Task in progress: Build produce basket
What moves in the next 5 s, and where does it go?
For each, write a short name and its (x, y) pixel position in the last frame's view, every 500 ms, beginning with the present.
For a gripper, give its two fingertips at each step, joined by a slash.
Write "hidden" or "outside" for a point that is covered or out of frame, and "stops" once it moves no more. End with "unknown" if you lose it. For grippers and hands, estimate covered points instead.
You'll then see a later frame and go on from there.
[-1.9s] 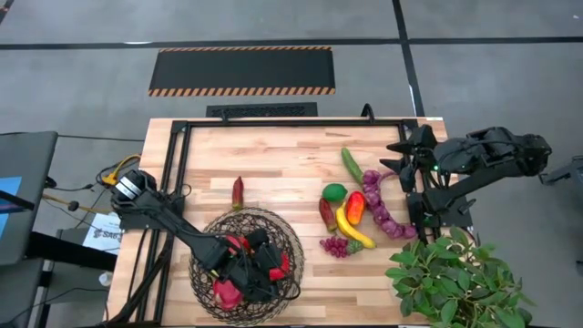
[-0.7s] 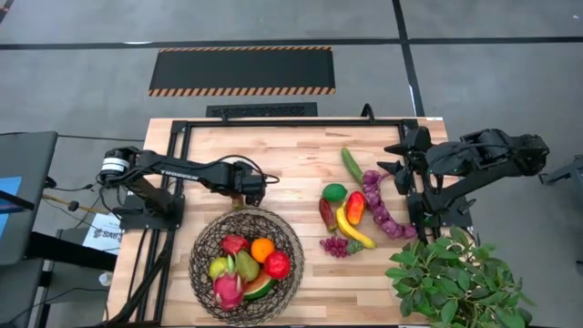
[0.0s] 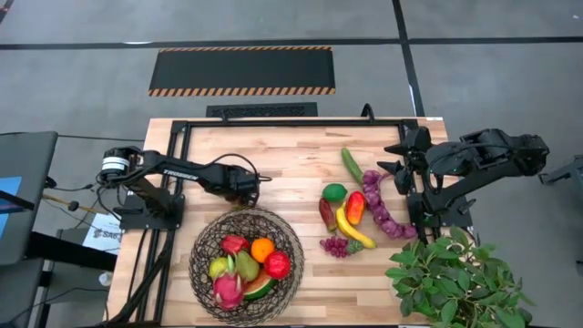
dark red bamboo shoot: (238, 194) (256, 181) (271, 176) (270, 219) (245, 229) (233, 236) hidden (220, 242) stops
robot's left gripper: (232, 193)/(245, 198) (242, 194)/(248, 197) (270, 178)/(274, 182) (263, 218)/(265, 224) (235, 231)/(239, 236) (215, 242)/(227, 250) (247, 202)/(260, 214) (319, 169)/(328, 184) (338, 176)/(342, 191) (335, 183)/(339, 196) (336, 181)/(338, 188)

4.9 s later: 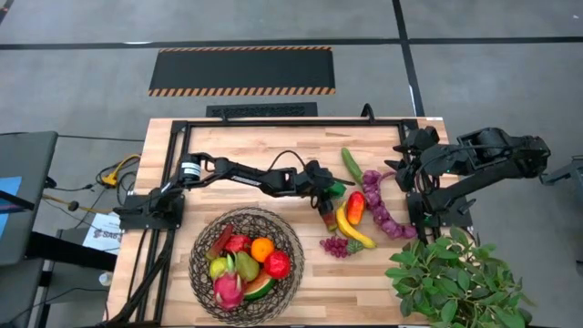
green lime: (332, 190) (334, 189) (290, 210) (245, 232) (224, 247) (220, 261) (213, 266) (206, 268) stops
robot's left gripper: (334, 183)/(337, 191) (336, 182)/(338, 190) (286, 217)/(288, 226) (242, 225)/(248, 233) (224, 241)/(231, 247) (208, 255)/(216, 259) (201, 260)/(216, 265) (234, 197)/(250, 208) (303, 163)/(315, 176) (335, 179)/(346, 192) (354, 190)/(365, 204)

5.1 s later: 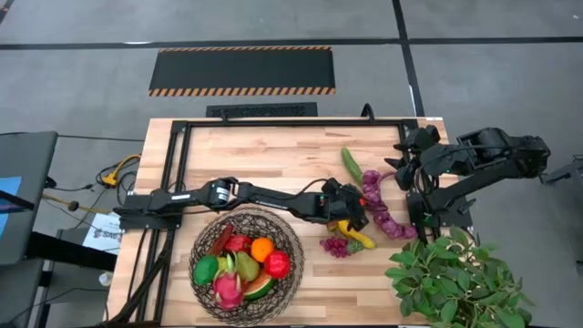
red-orange mango: (355, 208) (356, 206) (351, 201) (346, 197) (329, 194) (272, 207) (244, 228) (236, 235) (231, 236) hidden (228, 241)
robot's left gripper: (353, 191)/(364, 204) (352, 197)/(362, 209) (352, 200)/(358, 209) (351, 195)/(355, 201) (334, 189)/(337, 196) (272, 213)/(275, 221) (246, 232)/(249, 240) (239, 231)/(242, 239) (225, 229)/(232, 243) (266, 204)/(274, 226) (343, 195)/(341, 217)

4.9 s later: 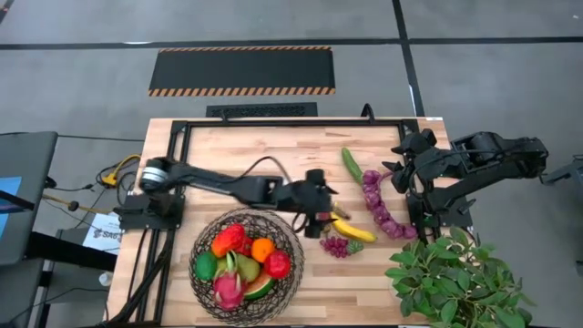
green cucumber: (353, 166) (353, 166) (353, 166) (353, 166) (353, 165) (354, 165) (353, 164) (353, 164) (352, 164) (329, 161) (311, 166)
robot's left gripper: (337, 195)/(336, 218) (344, 165)/(353, 183) (350, 150)/(362, 164) (339, 161)/(352, 171) (331, 183)/(344, 195) (299, 162)/(311, 182) (259, 155)/(276, 176) (258, 160)/(275, 183) (232, 135)/(250, 156) (203, 135)/(222, 149) (253, 165)/(263, 179)
robot's right gripper: (383, 164)/(392, 151) (383, 164)/(392, 151) (383, 164)/(393, 151) (383, 164)/(392, 151) (380, 160)/(391, 148) (366, 163)/(378, 154) (352, 163)/(363, 157) (349, 175)/(360, 169) (347, 171)/(353, 168) (326, 170)/(331, 166) (306, 178)/(306, 173)

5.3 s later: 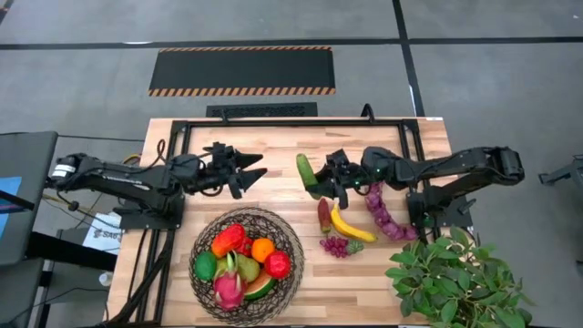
green cucumber: (308, 177) (307, 179) (305, 182) (304, 185) (293, 185) (278, 195) (253, 237) (257, 247) (252, 243) stops
robot's left gripper: (263, 157)/(267, 170) (287, 165)/(286, 184) (309, 170)/(308, 191) (311, 175)/(311, 189) (310, 177)/(310, 184) (283, 189)/(283, 197) (263, 244)/(259, 253) (268, 248)/(260, 262) (270, 223)/(269, 250) (270, 213)/(273, 241) (270, 209)/(274, 236)
robot's right gripper: (305, 189)/(304, 182) (305, 195)/(303, 186) (302, 197)/(300, 189) (302, 197)/(300, 189) (304, 204)/(302, 192) (320, 222)/(317, 208) (325, 217)/(322, 202) (325, 218)/(322, 203) (333, 216)/(336, 202) (344, 234)/(350, 219) (341, 231)/(345, 221)

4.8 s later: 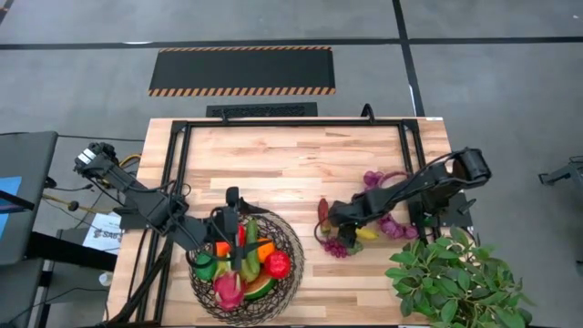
yellow banana: (351, 225) (337, 216) (326, 198) (320, 195) (313, 192) (311, 192) (303, 199) (269, 234) (262, 252) stops
robot's left gripper: (270, 212)/(273, 239) (274, 205)/(278, 230) (285, 195)/(289, 218) (297, 183)/(296, 203) (323, 187)/(320, 208) (324, 192)/(323, 200) (317, 192)/(316, 201) (277, 237)/(274, 246) (267, 257)/(260, 269) (271, 251)/(262, 273) (269, 248)/(260, 272)
robot's right gripper: (342, 234)/(348, 220) (331, 225)/(333, 219) (324, 210)/(324, 202) (316, 204)/(315, 195) (311, 207)/(310, 198) (313, 211)/(311, 200) (324, 221)/(321, 203) (336, 223)/(334, 206) (334, 223)/(333, 206) (336, 225)/(338, 210) (326, 223)/(331, 209)

